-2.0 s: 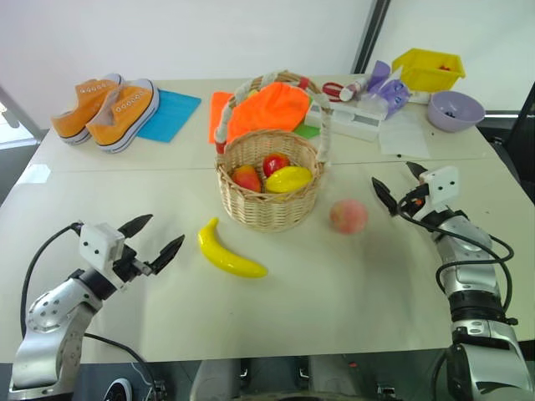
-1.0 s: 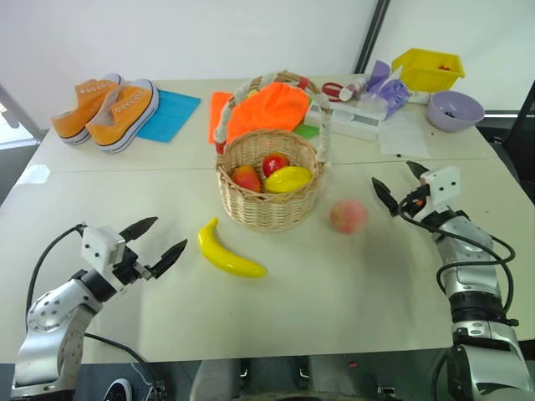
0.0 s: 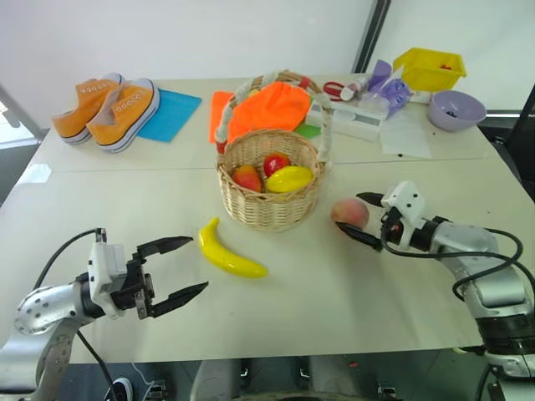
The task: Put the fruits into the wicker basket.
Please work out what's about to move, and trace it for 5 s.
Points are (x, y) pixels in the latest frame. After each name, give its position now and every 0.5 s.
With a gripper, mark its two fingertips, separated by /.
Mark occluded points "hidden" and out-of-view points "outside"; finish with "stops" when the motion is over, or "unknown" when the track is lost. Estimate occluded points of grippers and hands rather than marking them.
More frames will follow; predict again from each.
pink peach: (349, 216) (330, 195) (304, 172) (282, 167) (263, 180) (268, 179) (268, 179) (269, 180) (271, 181) stops
yellow banana: (226, 255) (226, 255) (226, 255) (226, 255) (226, 255) (229, 255) (233, 255) (230, 258) (230, 250) (242, 218) (254, 187)
wicker basket: (270, 170) (269, 170) (267, 170) (266, 170) (268, 170) (274, 170) (274, 170) (274, 170) (275, 171) (278, 170) (281, 168)
yellow starfruit: (288, 180) (287, 180) (286, 180) (285, 180) (289, 178) (295, 178) (295, 178) (295, 178) (297, 178) stops
left gripper: (193, 239)/(209, 282) (190, 232)/(209, 272) (184, 223)/(208, 258) (178, 218)/(206, 247) (179, 234)/(209, 252) (194, 241)/(226, 248) (206, 237)/(238, 243) (211, 232)/(240, 238) (220, 223)/(244, 226) (232, 193)/(257, 195) (244, 162)/(271, 163)
right gripper: (335, 222)/(356, 195) (315, 205)/(338, 176) (289, 186)/(313, 153) (263, 171)/(286, 138) (310, 243)/(314, 198) (304, 249)/(308, 203) (308, 264)/(308, 216) (308, 264)/(308, 216) (306, 258)/(308, 210) (305, 249)/(308, 203) (303, 241)/(309, 197)

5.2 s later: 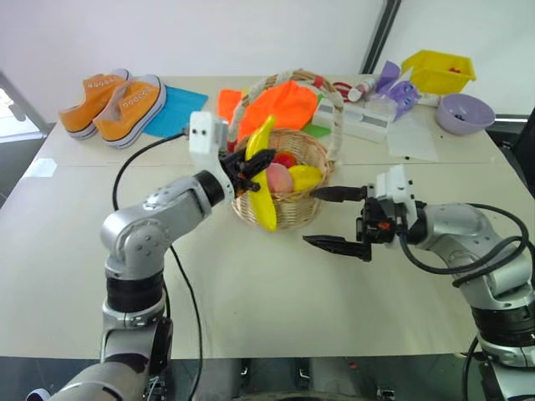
pink peach: (275, 180) (277, 180) (272, 181) (265, 183) (256, 187) (249, 190) (248, 189) (297, 181) (381, 183) (418, 188) (422, 188)
yellow banana: (259, 174) (270, 156) (269, 153) (274, 158) (274, 163) (268, 163) (266, 163) (318, 157) (410, 164) (451, 173) (455, 176)
wicker basket: (282, 168) (283, 168) (281, 167) (280, 169) (279, 170) (273, 170) (270, 169) (326, 163) (416, 172) (454, 181) (458, 183)
red-orange mango: (254, 175) hidden hidden hidden (250, 167) (246, 168) (245, 167) (297, 160) (387, 164) (429, 171) (433, 172)
red apple: (284, 163) (285, 163) (285, 163) (288, 165) (290, 167) (285, 168) (284, 167) (335, 163) (427, 174) (467, 187) (469, 190)
yellow starfruit: (301, 177) (301, 177) (300, 176) (298, 181) (297, 184) (292, 183) (289, 182) (341, 177) (432, 190) (469, 203) (471, 205)
left gripper: (249, 150)/(276, 150) (255, 138)/(279, 135) (252, 136)/(278, 129) (257, 130)/(289, 122) (257, 141)/(289, 154) (208, 168)/(235, 198) (159, 194)/(185, 226) (182, 201)/(204, 237) (230, 198)/(244, 238) (245, 200)/(255, 239) (220, 192)/(238, 222)
right gripper: (303, 237)/(309, 194) (300, 235)/(307, 192) (308, 211)/(322, 172) (309, 204)/(326, 166) (316, 197)/(335, 163) (313, 172)/(341, 147) (309, 150)/(336, 139) (371, 141)/(389, 138) (477, 159)/(488, 156) (519, 150)/(533, 148) (394, 171)/(422, 154)

